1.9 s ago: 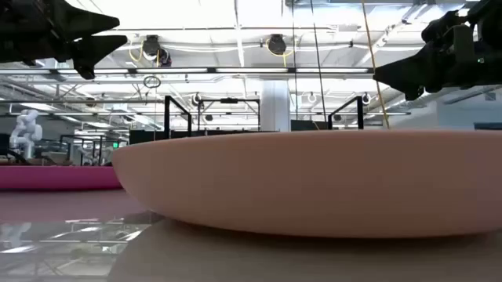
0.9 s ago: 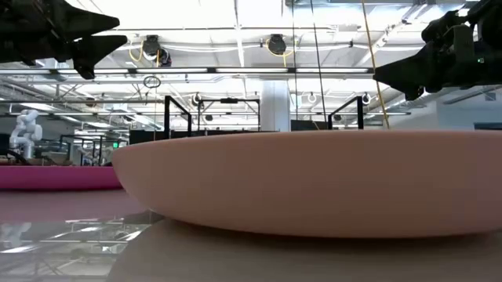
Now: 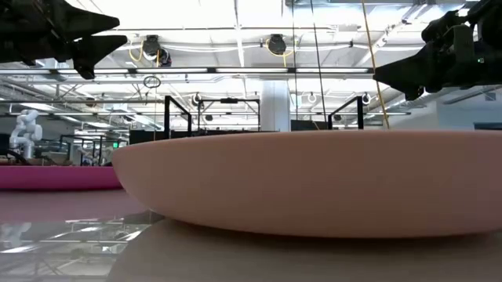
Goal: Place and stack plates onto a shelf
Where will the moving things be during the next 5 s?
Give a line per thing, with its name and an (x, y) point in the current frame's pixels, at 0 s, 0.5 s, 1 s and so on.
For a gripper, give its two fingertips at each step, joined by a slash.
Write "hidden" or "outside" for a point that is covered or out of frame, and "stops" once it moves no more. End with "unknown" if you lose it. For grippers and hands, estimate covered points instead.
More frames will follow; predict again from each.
robot's right gripper: (377, 83)/(373, 87) (377, 84)/(373, 88) (377, 83)/(373, 88) (377, 84)/(373, 88) (377, 83)/(373, 88) (377, 83)/(373, 87) (377, 83)/(374, 88) (377, 84)/(373, 87) (376, 74)/(373, 77) (373, 64)/(371, 68) (357, 58)/(357, 59)

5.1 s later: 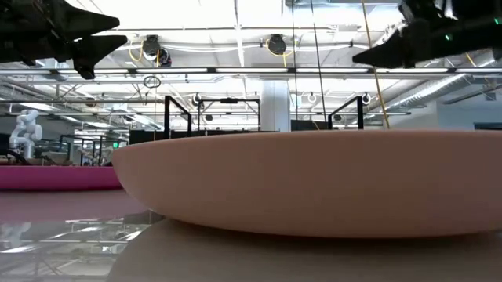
robot's right gripper: (353, 58)/(353, 59) (359, 64)/(358, 64) (382, 94)/(382, 92) (390, 122)/(393, 120) (388, 150)/(389, 146) (374, 152)/(376, 148) (384, 131)/(389, 129) (379, 141)/(385, 141) (380, 137)/(382, 137) (380, 157)/(383, 157) (383, 166)/(387, 166)

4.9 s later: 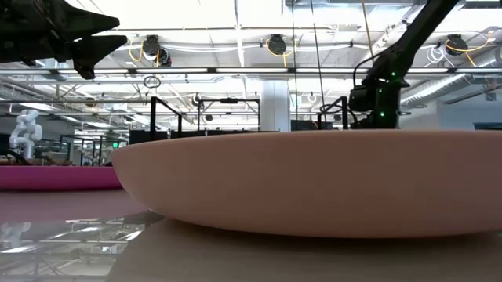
robot's right gripper: (381, 164)/(385, 163) (382, 169)/(386, 168) (386, 174)/(389, 174) (380, 165)/(384, 165) (366, 156)/(375, 157) (366, 164)/(368, 164) (364, 166)/(369, 165) (356, 164)/(366, 163) (363, 165)/(362, 163) (377, 165)/(379, 163) (384, 167)/(390, 165)

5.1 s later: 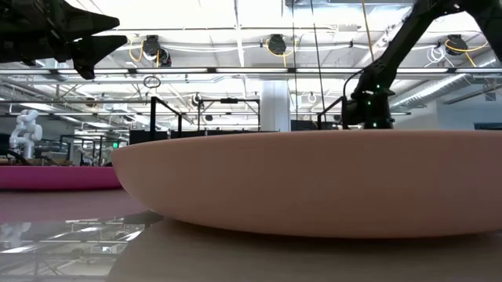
robot's right gripper: (388, 172)/(394, 169) (383, 173)/(391, 171) (380, 173)/(389, 170) (373, 175)/(380, 172) (378, 173)/(385, 171) (375, 161)/(384, 159) (381, 173)/(391, 173) (384, 173)/(389, 173) (386, 170)/(386, 170) (374, 141)/(374, 141) (372, 119)/(372, 119)

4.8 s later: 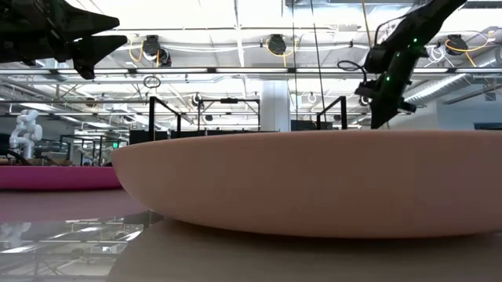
translucent green plate: hidden (369, 120) (340, 109) (312, 98) (283, 87) (283, 115) (285, 132) hidden hidden hidden hidden
robot's right gripper: (372, 127)/(372, 127) (378, 102)/(378, 102) (362, 70)/(362, 70) (330, 61)/(330, 61) (297, 84)/(297, 84) (290, 107)/(290, 107) (291, 124)/(291, 124) (291, 130)/(291, 130) stops

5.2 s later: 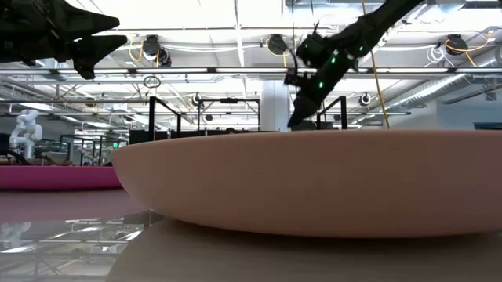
robot's left gripper: (128, 40)/(120, 23) (128, 40)/(120, 23) (128, 40)/(120, 23) (128, 40)/(120, 23) (125, 26)/(116, 6) (126, 29)/(122, 10) (136, 44)/(143, 43) (112, 117)/(117, 125) (95, 148)/(108, 153) (86, 162)/(99, 168) (92, 171)/(102, 178)
robot's right gripper: (290, 122)/(290, 121) (308, 41)/(308, 41) (343, 36)/(342, 38) (353, 45)/(352, 47) (351, 61)/(350, 62) (351, 31)/(352, 32) (351, 35)/(351, 36) stops

